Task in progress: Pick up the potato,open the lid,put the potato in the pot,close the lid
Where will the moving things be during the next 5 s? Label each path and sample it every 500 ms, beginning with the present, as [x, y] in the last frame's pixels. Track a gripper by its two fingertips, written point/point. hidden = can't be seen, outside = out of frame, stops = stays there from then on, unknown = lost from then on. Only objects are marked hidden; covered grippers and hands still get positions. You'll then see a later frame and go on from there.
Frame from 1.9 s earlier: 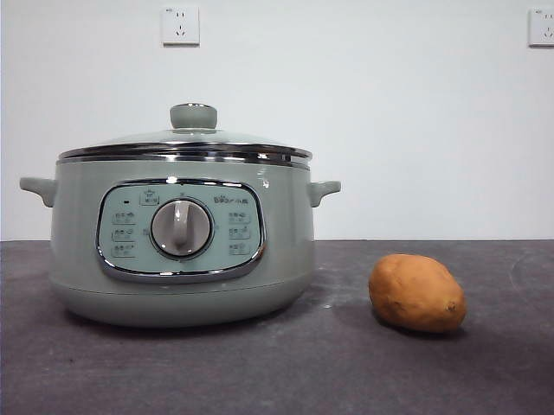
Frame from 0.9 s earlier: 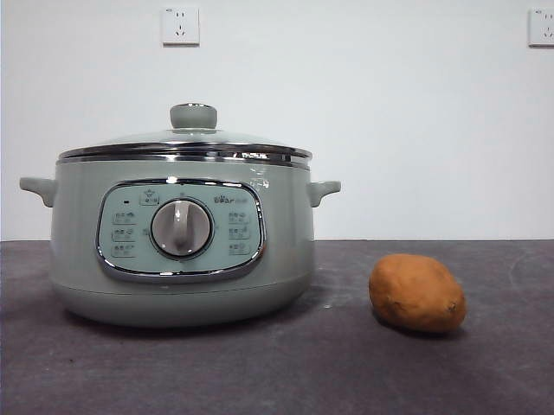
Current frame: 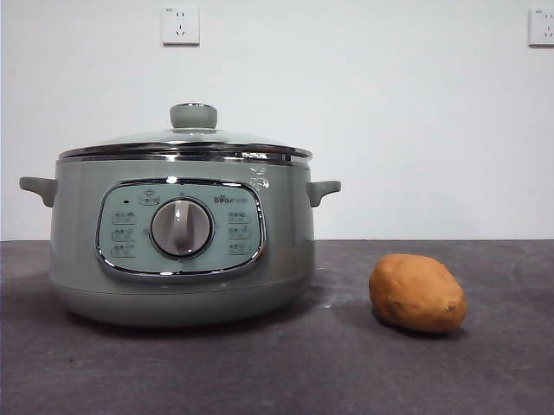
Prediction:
orange-brown potato: [417, 293] [417, 293] [417, 293] [420, 292] [449, 253] [493, 136] [506, 122] [496, 119] [367, 63] [226, 137] hidden
glass pot lid with knob: [186, 140] [186, 140] [186, 140] [186, 140] [186, 140] [186, 140] [186, 140] [187, 123] hidden hidden hidden
left gripper: outside outside outside outside outside [164, 109]/[217, 93] [170, 124]/[217, 119] [172, 98]/[217, 100] outside outside outside
right gripper: outside [513, 44]/[552, 84] [373, 166]/[465, 185] [370, 305]/[462, 297] [400, 266]/[483, 247] [441, 147]/[528, 126] [453, 134]/[542, 110] [442, 129]/[530, 106] [322, 59]/[411, 74] [191, 137]/[258, 140] [173, 207]/[236, 212]

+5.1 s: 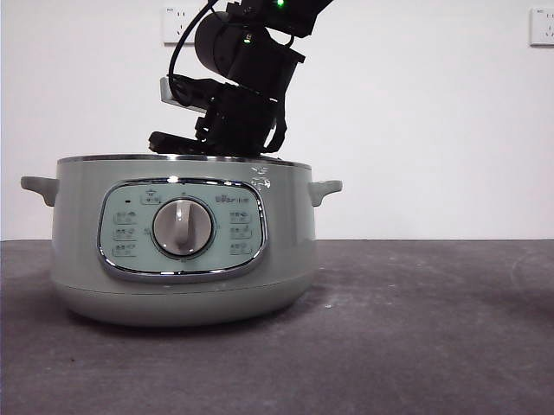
glass pot lid with knob: hidden hidden hidden [149, 26] [177, 88] [192, 137] [191, 143] [187, 143] stops
left gripper: outside outside outside outside [159, 59]/[205, 57] [177, 118]/[222, 116] [176, 127]/[221, 125] [174, 128]/[218, 126] [170, 129]/[215, 127] [168, 107]/[228, 96] outside
right gripper: [173, 216]/[236, 221] [171, 187]/[249, 197] [284, 0]/[347, 10] outside outside outside outside outside outside outside outside

